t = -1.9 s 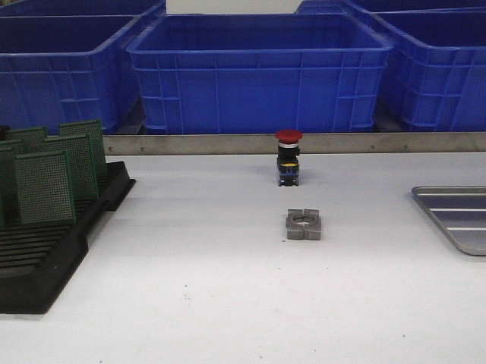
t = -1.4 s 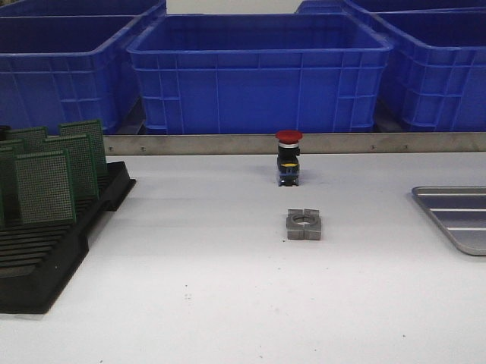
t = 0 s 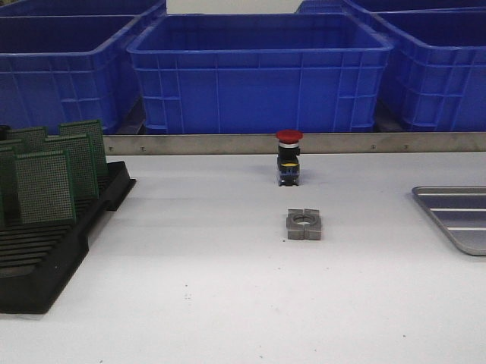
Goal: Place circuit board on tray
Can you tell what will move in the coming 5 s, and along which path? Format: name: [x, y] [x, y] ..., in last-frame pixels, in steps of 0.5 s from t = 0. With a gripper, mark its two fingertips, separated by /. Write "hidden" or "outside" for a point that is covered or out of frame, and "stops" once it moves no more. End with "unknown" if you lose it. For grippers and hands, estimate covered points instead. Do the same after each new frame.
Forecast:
green perforated circuit board: [46, 187] [46, 187] [46, 187] [46, 187] [44, 188] [41, 188] [38, 188] [55, 143] [159, 111] [226, 115] [239, 116]
robot's left gripper: outside outside [7, 108]/outside [29, 131]/outside [40, 159]/[10, 190] [42, 176]/[17, 202] [29, 189]/[29, 190] [47, 144]/[47, 144] [154, 113]/[154, 113] [228, 120]/[228, 121] [229, 120]/[229, 120]

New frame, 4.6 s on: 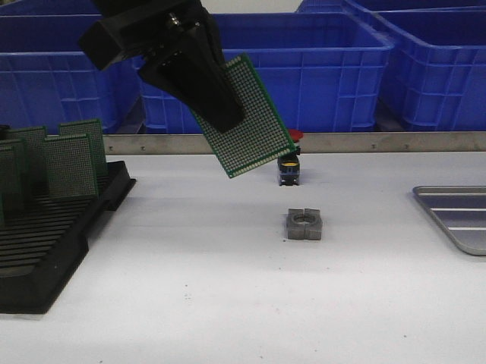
green perforated circuit board: [239, 116] [239, 116] [239, 115] [242, 114] [243, 113] [243, 113] [244, 113] [258, 105] [334, 66] [483, 84] [484, 182]
robot's left gripper: [229, 120]/[229, 120] [229, 120]/[229, 120] [229, 120]/[229, 120] [232, 118]/[231, 118] [232, 118]/[232, 118] [232, 118]/[232, 118] [233, 117]/[233, 118] [242, 108]/[228, 124] [248, 102]/[231, 122] stops
robot's right gripper: outside outside outside outside [386, 71]/[400, 73] [290, 113]/[305, 112] [270, 132]/[272, 131] [269, 131]/[270, 131] [354, 90]/[354, 90] outside outside

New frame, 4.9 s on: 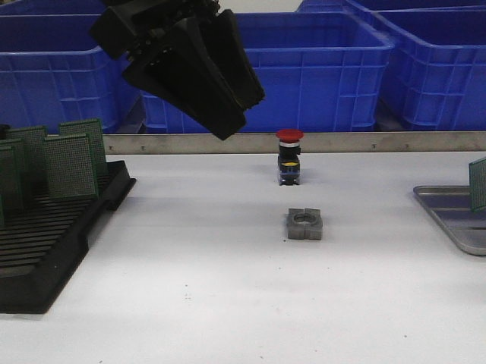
green perforated circuit board: [484, 180] [484, 190] [484, 193] [484, 197] [484, 206] [483, 214] [482, 218] stops
robot's left gripper: [249, 102]/[231, 122] [249, 102]/[231, 122] [246, 102]/[229, 121] [245, 101]/[228, 121] [245, 101]/[228, 121] [245, 101]/[228, 121] [245, 101]/[228, 120] [161, 84]/[140, 106] [60, 86]/[39, 107] [68, 112]/[52, 134] [70, 141]/[53, 164]

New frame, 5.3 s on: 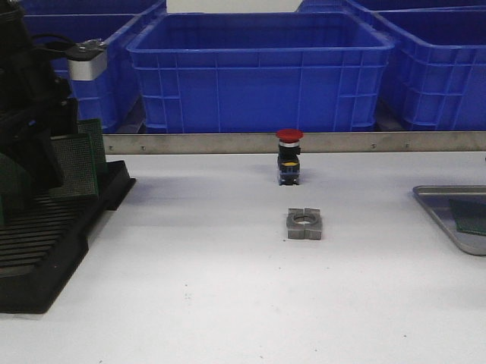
green perforated circuit board: [70, 167] [64, 163] [100, 81] [256, 56] [280, 58] [280, 58] [280, 58] [280, 58] [280, 59] [279, 60] [320, 46]
robot's left gripper: [70, 156]/[53, 177] [59, 162]/[58, 163] [98, 84]/[98, 84] [246, 61]/[245, 61] [274, 64]/[274, 64] [274, 64]/[274, 64] [274, 64]/[274, 64] [274, 64]/[274, 64] [274, 64]/[273, 65] [275, 61]/[272, 69] [278, 56]/[269, 75]
robot's right gripper: outside outside outside outside [436, 112]/[449, 130] [416, 61]/[417, 66] [341, 68]/[336, 70] [310, 64]/[312, 65] [311, 65]/[311, 65] [310, 65]/[310, 65] [353, 49]/[353, 49]

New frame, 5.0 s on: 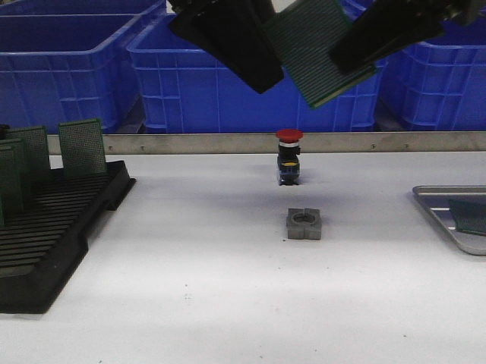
green perforated circuit board: [320, 46] [478, 44] [484, 168] [484, 193] [465, 220] stops
robot's left gripper: [278, 56]/[269, 75] [278, 56]/[269, 75] [278, 56]/[269, 75] [278, 56]/[269, 75] [278, 56]/[269, 75] [278, 56]/[269, 75] [266, 16]/[265, 29] outside outside outside outside
robot's right gripper: [353, 49]/[353, 49] outside outside outside outside outside outside [467, 52]/outside outside outside outside

